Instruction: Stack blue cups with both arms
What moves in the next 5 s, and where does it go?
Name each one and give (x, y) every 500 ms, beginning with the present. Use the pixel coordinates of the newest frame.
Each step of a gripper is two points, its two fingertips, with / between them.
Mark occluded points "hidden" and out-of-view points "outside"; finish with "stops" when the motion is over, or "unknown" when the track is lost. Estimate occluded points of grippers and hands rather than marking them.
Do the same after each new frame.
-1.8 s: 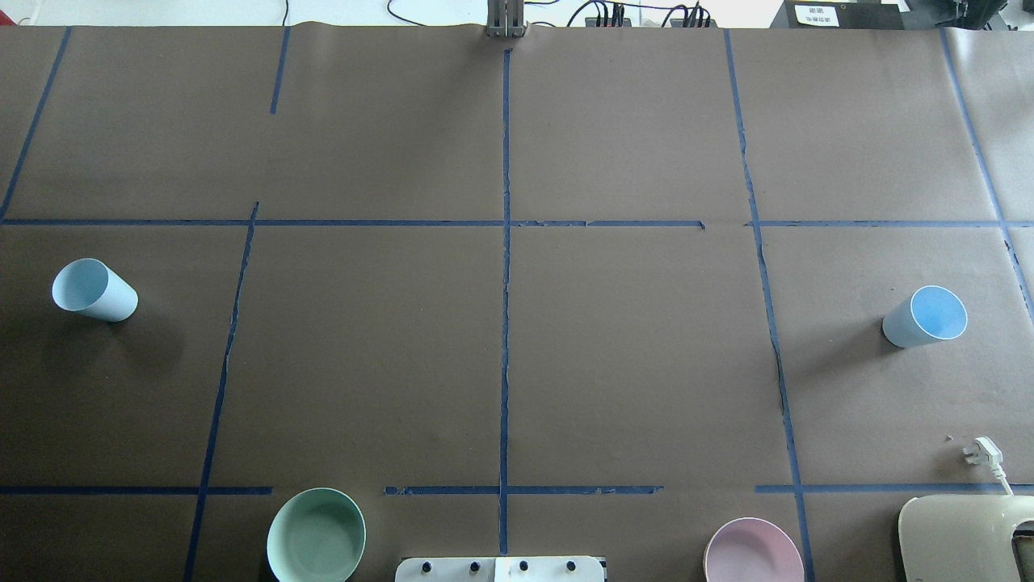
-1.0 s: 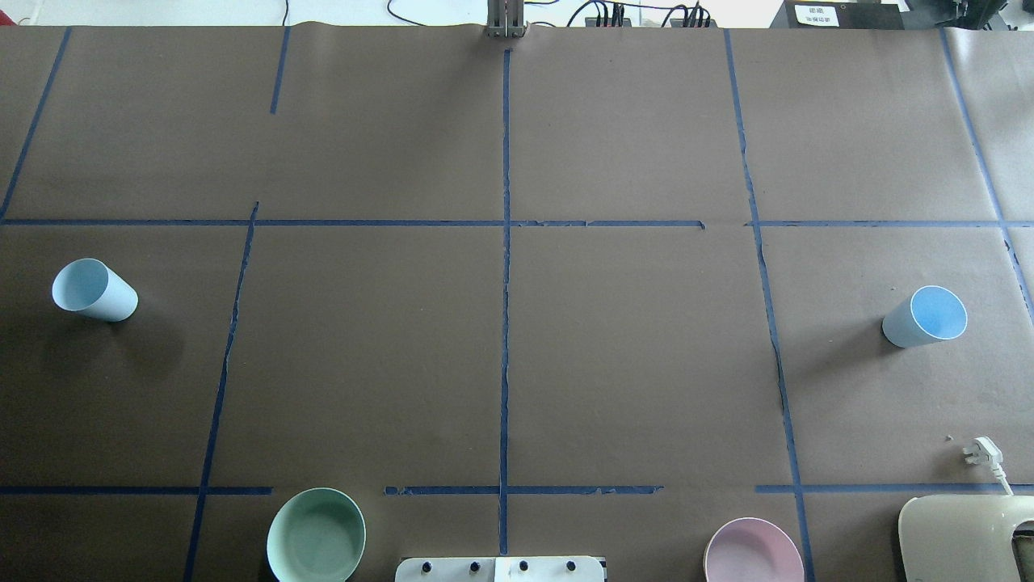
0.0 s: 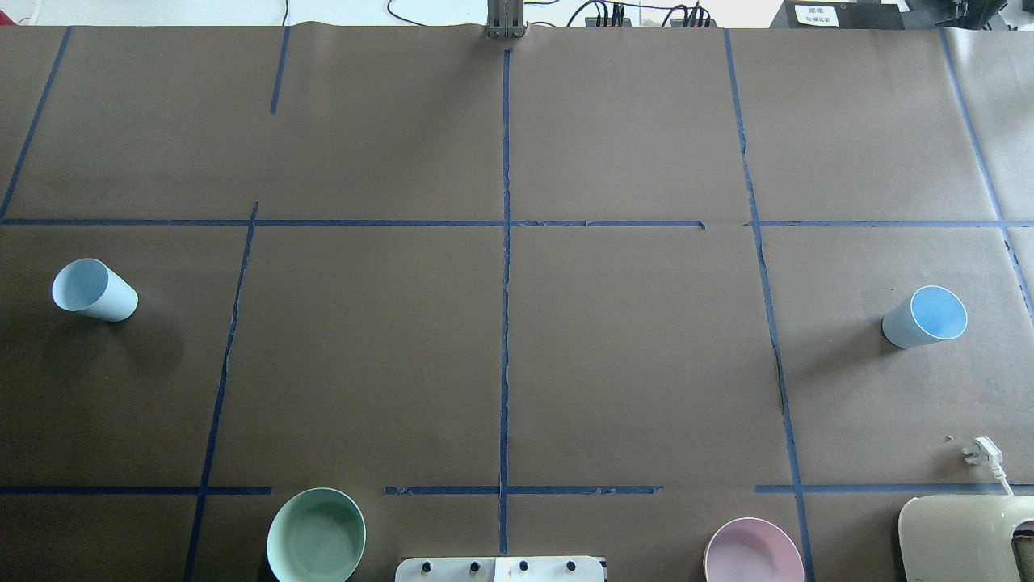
pale blue cup: (95, 289) (95, 289) (95, 289) (95, 289) (104, 279) (180, 226) (356, 235) (466, 273) (498, 307) stops
robot's left gripper: outside outside/(47, 269) (37, 282)/(93, 279) (65, 294)/(104, 293) (92, 292)/(95, 292) (171, 239)/(173, 239) (346, 228)/(348, 228) (457, 289)/(460, 288) (478, 317)/(485, 317) (432, 294)/(486, 291) (264, 223)/(337, 230)

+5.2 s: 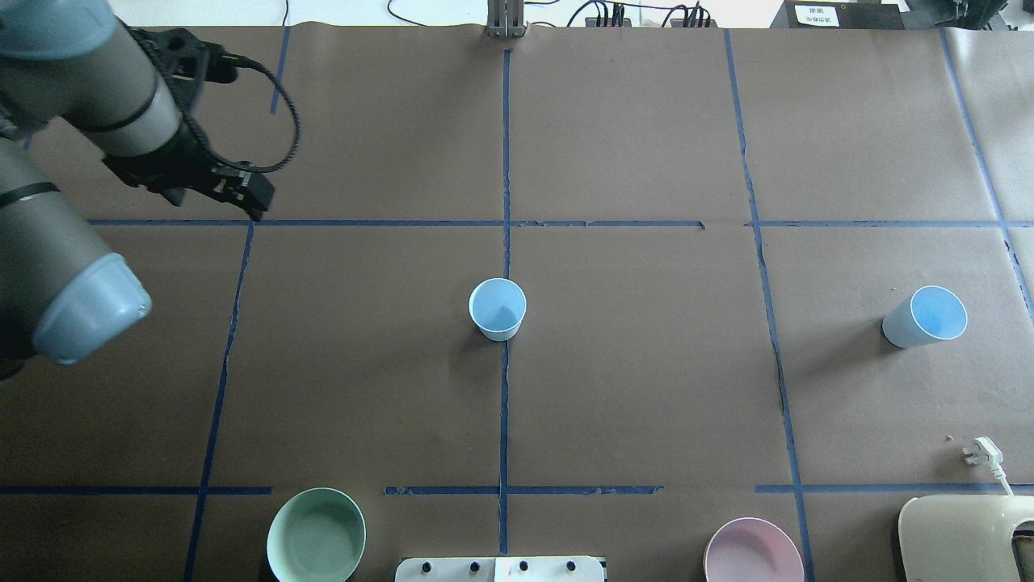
blue cup: (924, 317) (924, 317) (924, 317) (924, 317) (924, 317) (924, 317) (922, 316) (905, 308) (763, 243) (592, 246) (507, 260)
robot's left gripper: (186, 200)/(259, 214) outside outside outside outside stops
robot's right gripper: outside outside (1011, 262)/outside (957, 300)/(1017, 298) (943, 312)/(999, 308) (927, 328)/(979, 322) (918, 323)/(939, 320) (914, 309)/(916, 309) (783, 250)/(785, 250) (588, 256)/(590, 256) (517, 271)/(520, 272)

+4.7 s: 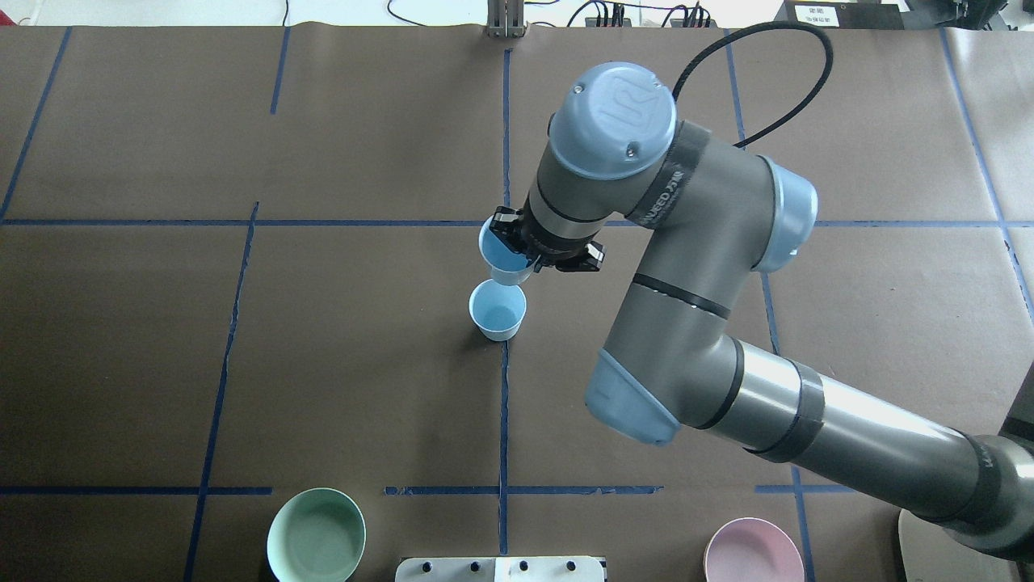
blue cup: (509, 251) (505, 268) (502, 285) (498, 303) stops
robot's right gripper: (535, 263)/(537, 263) (520, 278)/(523, 279) (513, 293)/(525, 297) (492, 293)/(547, 311) (577, 240)/(644, 251) (794, 178)/(857, 174) (1022, 228)/outside outside outside stops

